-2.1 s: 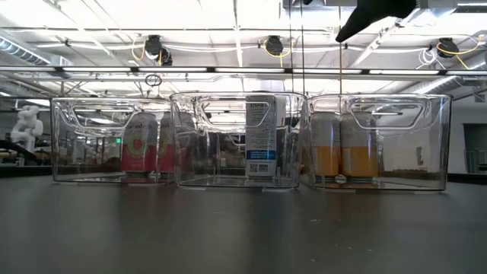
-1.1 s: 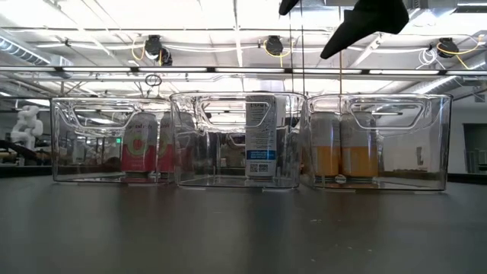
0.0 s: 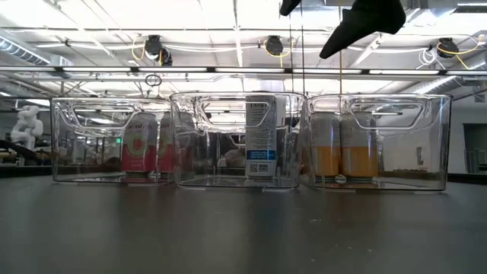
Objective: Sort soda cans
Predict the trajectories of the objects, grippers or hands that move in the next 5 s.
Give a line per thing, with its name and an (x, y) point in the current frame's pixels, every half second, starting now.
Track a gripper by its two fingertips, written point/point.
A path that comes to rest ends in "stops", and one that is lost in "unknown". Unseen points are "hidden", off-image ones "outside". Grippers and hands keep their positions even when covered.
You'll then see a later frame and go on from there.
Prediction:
tall white and blue can: hidden hidden hidden (108, 14) (223, 25) (226, 77) (227, 122) (233, 135) (234, 135) (231, 135) (230, 138)
left gripper: outside outside outside outside (220, 5)/(201, 22) (224, 49)/(212, 65) (225, 99)/(221, 103) (231, 118)/(231, 117) (231, 118)/(231, 117) (230, 117)/(229, 116) (224, 114)/(224, 116)
right gripper: (321, 57)/(282, 14) (334, 32)/(298, 0) (399, 32)/(373, 0) outside outside outside (485, 33)/(481, 0) (471, 37)/(461, 3) stops

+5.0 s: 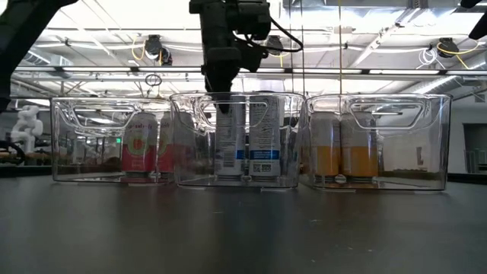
left gripper: (224, 114)/(224, 116) (211, 89)/(216, 95) (228, 43)/(226, 47) (242, 0)/(237, 20) (286, 0)/(280, 16) (181, 0)/(208, 33) (138, 36)/(162, 67) (122, 40)/(145, 68) (116, 29)/(140, 56) (112, 36)/(136, 63) (108, 43)/(131, 69)
right gripper: (470, 37)/(461, 5) (470, 35)/(471, 2) (469, 31)/(472, 0) (415, 27)/(414, 1) (376, 34)/(377, 8) (380, 48)/(404, 1) (380, 43)/(399, 4) (380, 49)/(396, 11) (381, 49)/(399, 10) (384, 48)/(404, 8) (386, 47)/(409, 5)

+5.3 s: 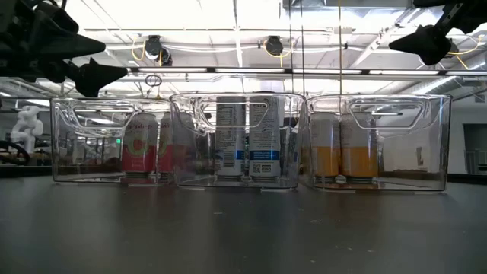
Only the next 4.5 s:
right gripper: (388, 46)/(412, 3) (391, 55)/(413, 18) (392, 62)/(412, 29) (386, 60)/(408, 25) (381, 58)/(404, 22) (378, 64)/(402, 30) (376, 72)/(401, 41) (374, 78)/(400, 50) stops

